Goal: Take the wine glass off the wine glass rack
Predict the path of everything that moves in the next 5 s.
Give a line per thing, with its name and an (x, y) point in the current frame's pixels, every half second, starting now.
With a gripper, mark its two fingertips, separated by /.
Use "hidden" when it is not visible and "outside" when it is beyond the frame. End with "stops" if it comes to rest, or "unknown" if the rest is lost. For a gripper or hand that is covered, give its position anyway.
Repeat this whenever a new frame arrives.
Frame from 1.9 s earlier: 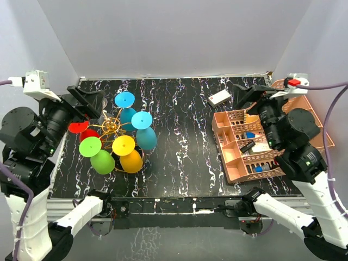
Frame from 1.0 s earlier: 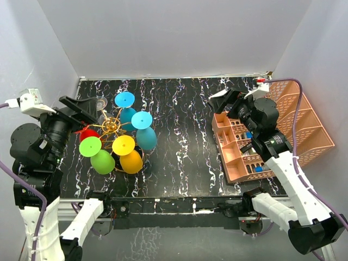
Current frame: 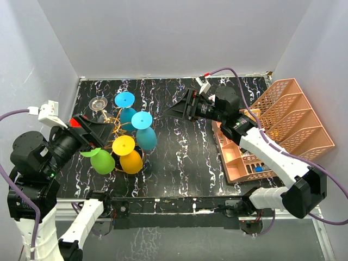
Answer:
light blue plastic wine glass: (145, 133) (145, 133) (145, 133) (146, 132) (148, 130) (150, 127) (146, 126) (144, 128) (143, 130) (142, 133) (141, 135)
robot's left gripper: (96, 127)/(113, 123) (92, 135)/(110, 130) stops
robot's right gripper: (164, 112)/(172, 114) (148, 119)/(157, 120) (144, 116)/(152, 116) (143, 117)/(149, 116) (144, 114)/(148, 114) (143, 112)/(145, 112) (141, 112)/(142, 112) (135, 113)/(135, 113) (131, 114)/(132, 115) (132, 118)/(133, 119) (133, 121)/(134, 122)

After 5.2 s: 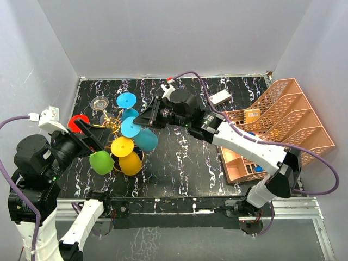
light blue plastic wine glass: (141, 135) (153, 135) (186, 125) (183, 112) (177, 108) (173, 108) (169, 110) (167, 110) (164, 110) (165, 114) (179, 103)
robot's left gripper: (93, 134)/(111, 128) (95, 133)/(112, 128) (121, 108)/(129, 105) (135, 95)/(138, 88) (159, 104)/(162, 99) (167, 107)/(167, 105) (164, 105)/(164, 105) (159, 103)/(159, 103) (149, 109)/(149, 109) (140, 114)/(140, 114) (140, 117)/(138, 116)
robot's right gripper: (135, 120)/(135, 121) (147, 122)/(148, 122) (182, 116)/(183, 116) (179, 100)/(180, 100) (175, 97)/(176, 97) (173, 98)/(174, 98) (179, 96)/(188, 96) (192, 115)/(205, 113) (179, 122)/(184, 116) (184, 133)/(182, 126) (187, 140)/(186, 138)

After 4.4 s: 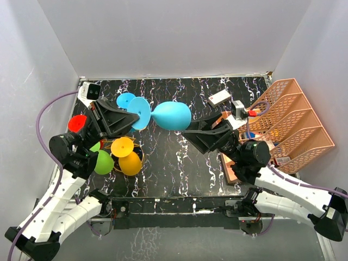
light blue plastic wine glass: (163, 115) (177, 105) (192, 94) (195, 109) (198, 103) (200, 104) (202, 107) (200, 105) stops
robot's left gripper: (141, 113)/(141, 113) (139, 117)/(138, 117) (151, 115)/(139, 112) (130, 109)/(128, 109) (123, 113)/(127, 113) (121, 113)/(125, 113) (121, 113)/(125, 114) (121, 114)/(126, 114) (117, 117)/(122, 117) (113, 121)/(120, 119) (113, 122)/(120, 120)
robot's right gripper: (183, 132)/(181, 123) (186, 140)/(185, 137) (203, 126)/(203, 125) (189, 116)/(190, 115) (194, 105)/(195, 104) (193, 105)/(194, 104) (195, 107)/(197, 107) (187, 101)/(201, 95) (186, 101)/(203, 99) (164, 128)/(171, 128) (135, 139)/(143, 136)

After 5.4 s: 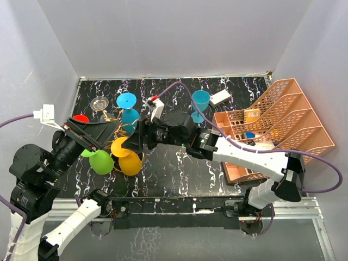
yellow plastic wine glass: (128, 158) (129, 155) (131, 151) (133, 146) (131, 144) (124, 149) (122, 150) (120, 150) (124, 159) (143, 154) (169, 125)
robot's left gripper: (112, 122)/(119, 120) (111, 123)/(118, 122) (111, 124)/(118, 122) (110, 125)/(117, 124) (109, 125)/(117, 123) (109, 125)/(117, 123) (109, 125)/(115, 123) (107, 125)/(114, 124) (107, 125)/(114, 123) (132, 116)/(140, 116) (157, 118)/(162, 116)
robot's right gripper: (122, 145)/(132, 140) (121, 148)/(129, 144) (124, 144)/(129, 141) (123, 140)/(125, 139) (118, 141)/(119, 141) (117, 140)/(118, 140) (117, 135)/(118, 135) (113, 136)/(114, 136) (111, 149)/(112, 149) (143, 153)/(144, 153) (174, 118)/(175, 117)

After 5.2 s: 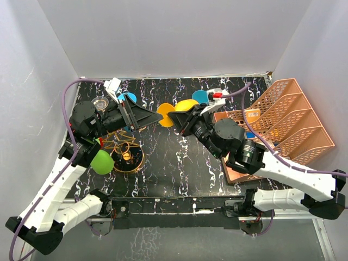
yellow plastic wine glass: (181, 111) (176, 115) (174, 115) (167, 116) (163, 115) (160, 112) (168, 110) (180, 111) (194, 113) (208, 118) (216, 128)
robot's left gripper: (158, 118)/(162, 116) (160, 117)/(163, 115) (158, 119)/(162, 117) (162, 120)/(162, 120) (161, 120)/(161, 120) (159, 114)/(159, 113) (160, 111)/(160, 110) (160, 112)/(160, 112) (161, 116)/(157, 113) (141, 109)/(146, 108) (118, 109)/(131, 111)
robot's right gripper: (169, 113)/(170, 112) (164, 115)/(165, 115) (170, 112)/(171, 112) (163, 113)/(164, 113) (176, 119)/(193, 114) (183, 117)/(198, 111) (183, 118)/(178, 115) (188, 119)/(183, 118) (203, 124)/(202, 123) (207, 124)/(208, 124) (209, 128)/(211, 128)

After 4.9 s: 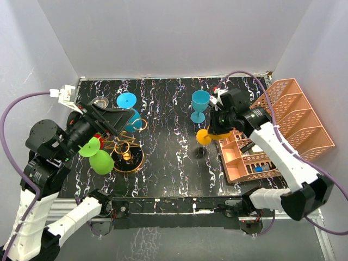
yellow plastic wine glass: (216, 132) (213, 126) (209, 125) stops
green plastic wine glass: (98, 158) (98, 158) (98, 158) (98, 158) (98, 158) (98, 158) (98, 158) (97, 159) (92, 162) (89, 157) (93, 151)
robot's left gripper: (121, 109)/(134, 110) (109, 112)/(124, 113) (95, 114)/(112, 115) (75, 132)/(95, 129) (65, 161)/(76, 148) (78, 158)/(83, 143) (84, 154)/(87, 144) (81, 150)/(82, 145) (79, 145)/(80, 144) (80, 137)/(80, 137) (88, 131)/(88, 130)
robot's right gripper: (209, 132)/(210, 131) (203, 123)/(205, 123) (201, 125)/(203, 125) (195, 126)/(207, 121) (191, 103)/(210, 100) (203, 111)/(221, 106) (205, 107)/(224, 102) (205, 108)/(224, 103) (206, 108)/(225, 102) stops

